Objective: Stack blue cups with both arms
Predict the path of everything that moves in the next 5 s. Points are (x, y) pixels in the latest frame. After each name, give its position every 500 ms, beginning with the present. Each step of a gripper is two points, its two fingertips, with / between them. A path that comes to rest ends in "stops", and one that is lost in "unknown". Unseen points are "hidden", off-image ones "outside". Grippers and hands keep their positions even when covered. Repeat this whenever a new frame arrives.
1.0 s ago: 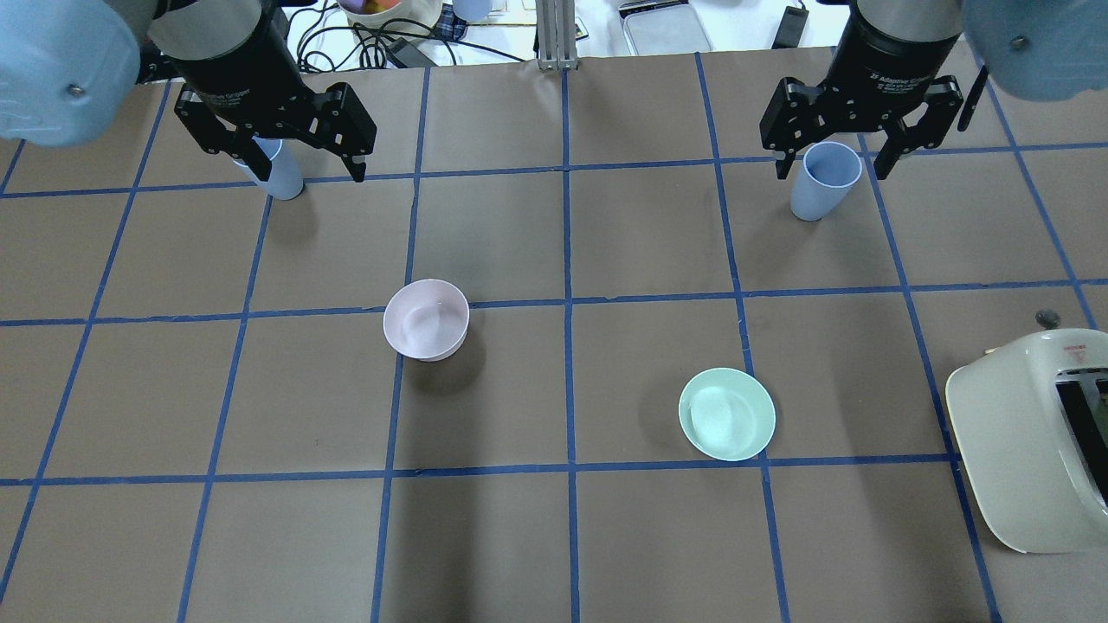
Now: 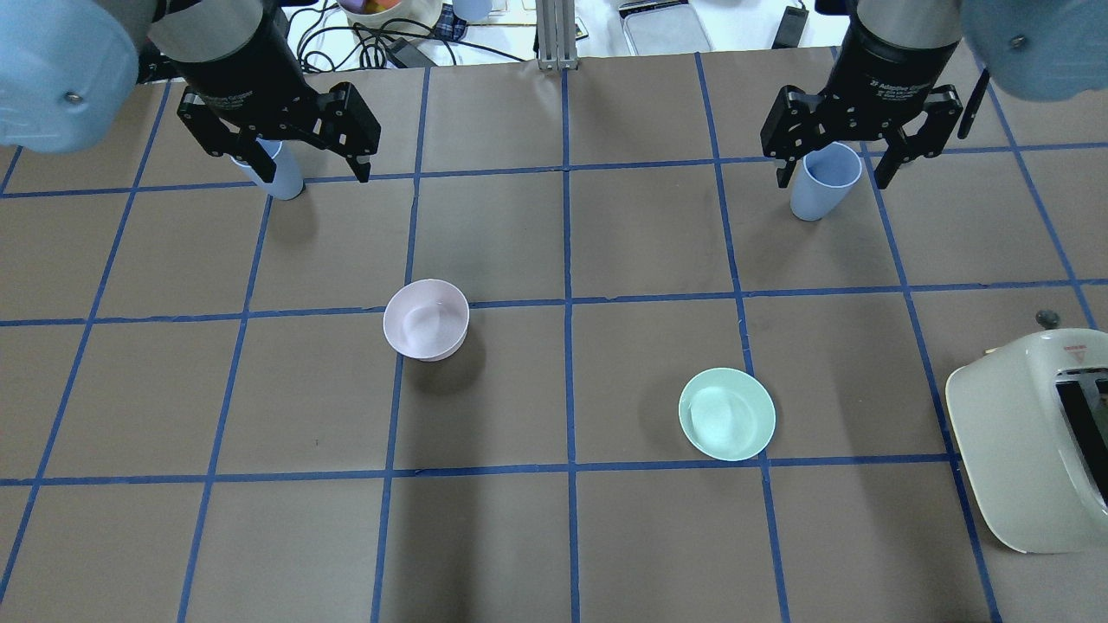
light blue cup: (268, 164) (268, 164) (268, 164) (268, 164) (268, 164) (277, 142) (361, 125) (503, 211) (572, 266) stops
light blue cup: (824, 180) (824, 180) (824, 180) (824, 180) (824, 180) (824, 180) (824, 180) (824, 180) (823, 174) (822, 165) (770, 160)
robot's left gripper: (275, 175)/(362, 174) (276, 162)/(362, 161) (288, 148)/(357, 143) (263, 141)/(312, 136) (263, 143)/(305, 142) (291, 133)/(293, 133) (427, 108)/(430, 107) (580, 206)/(583, 206) (575, 254)/(603, 245) (464, 155)/(532, 139) (306, 140)/(395, 127)
robot's right gripper: (785, 181)/(874, 182) (786, 180)/(876, 182) (788, 178)/(877, 179) (833, 149)/(916, 153) (848, 109)/(922, 112) (836, 122)/(902, 122) (828, 152)/(890, 152) (826, 167)/(882, 168) (845, 171)/(861, 171) (855, 158)/(858, 158) (781, 146)/(784, 146)

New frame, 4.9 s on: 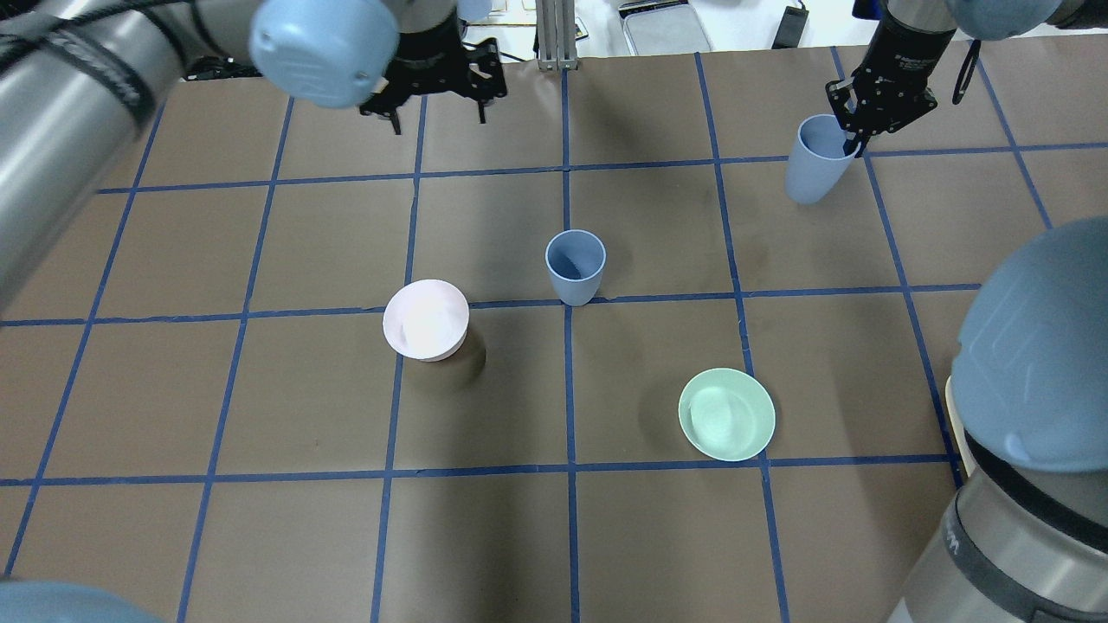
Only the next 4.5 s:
light blue cup: (821, 157) (654, 171) (573, 210) (568, 222) (571, 227) (576, 241) (578, 251) stops
robot's left gripper: (339, 123)/(423, 112) (272, 217)/(366, 201) (262, 237)/(355, 225) (261, 234)/(353, 223) stops
robot's right gripper: (818, 145)/(821, 146) (675, 169)/(679, 170) (603, 214)/(607, 214) (598, 220)/(602, 221) (603, 227)/(607, 227) (598, 226)/(615, 230) (594, 194)/(660, 209) (667, 148)/(743, 161) (695, 135)/(772, 148) (706, 122)/(785, 135)

